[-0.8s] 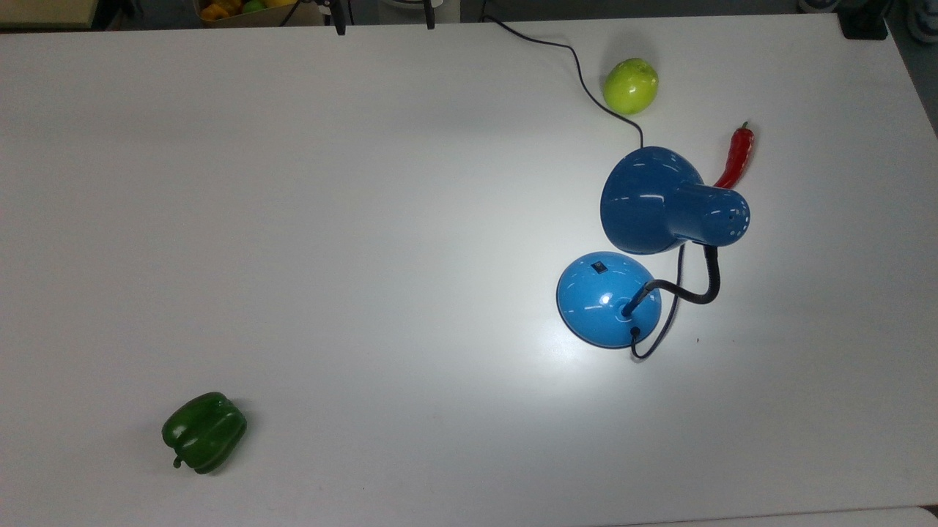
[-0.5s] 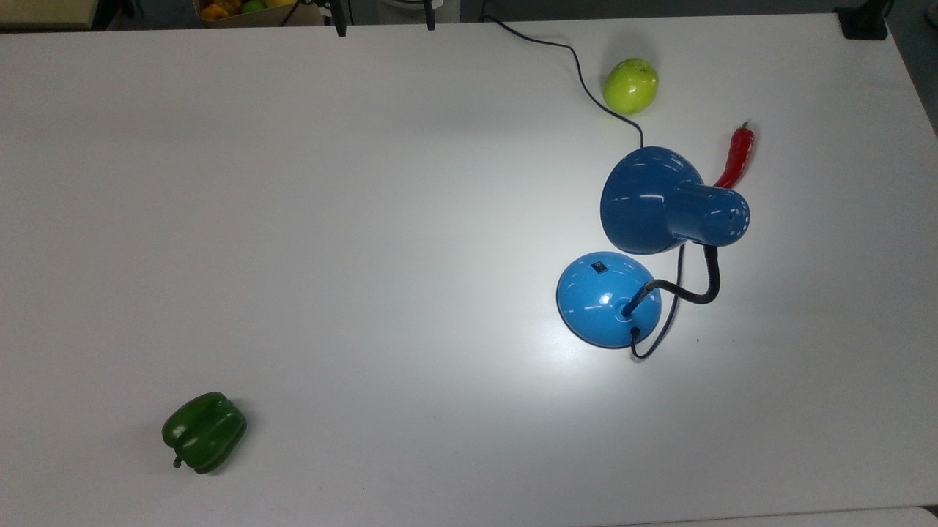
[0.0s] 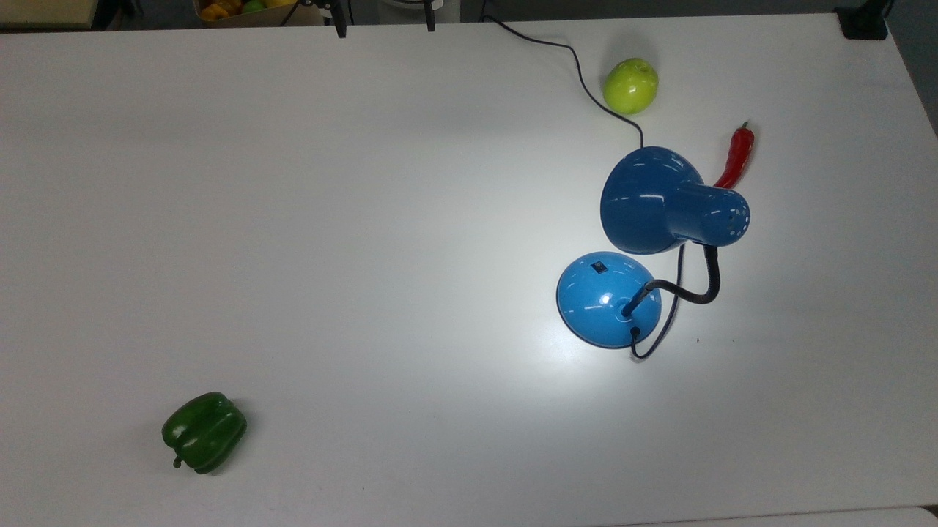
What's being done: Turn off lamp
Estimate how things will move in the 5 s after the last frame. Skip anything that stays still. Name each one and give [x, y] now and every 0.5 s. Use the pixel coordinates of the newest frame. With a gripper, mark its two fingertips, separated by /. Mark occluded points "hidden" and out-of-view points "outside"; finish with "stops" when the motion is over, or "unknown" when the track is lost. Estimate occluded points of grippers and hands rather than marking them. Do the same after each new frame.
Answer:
gripper: [346, 37]/[428, 31] [369, 46]/[408, 43] [390, 48]/[398, 47] [398, 49]/[399, 49] [411, 57]/[412, 57] [447, 87]/[447, 87] [499, 135]/[500, 135] [533, 171]/[533, 171] [552, 201]/[553, 201] [568, 226]/[569, 226] [580, 245]/[581, 245]

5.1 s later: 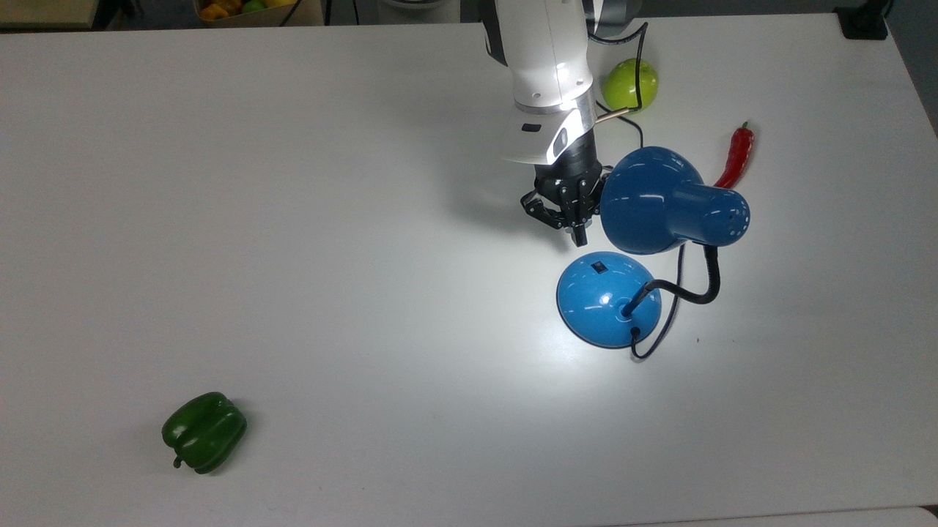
gripper: [580, 247]/[581, 247] [599, 251]/[600, 251] [603, 258]/[603, 258] [605, 267]/[605, 267] [606, 268]/[606, 268] [604, 269]/[605, 269] [602, 269]/[602, 269] [581, 257]/[582, 257] [551, 205]/[552, 204] [437, 99]/[498, 85] [358, 26]/[436, 26]

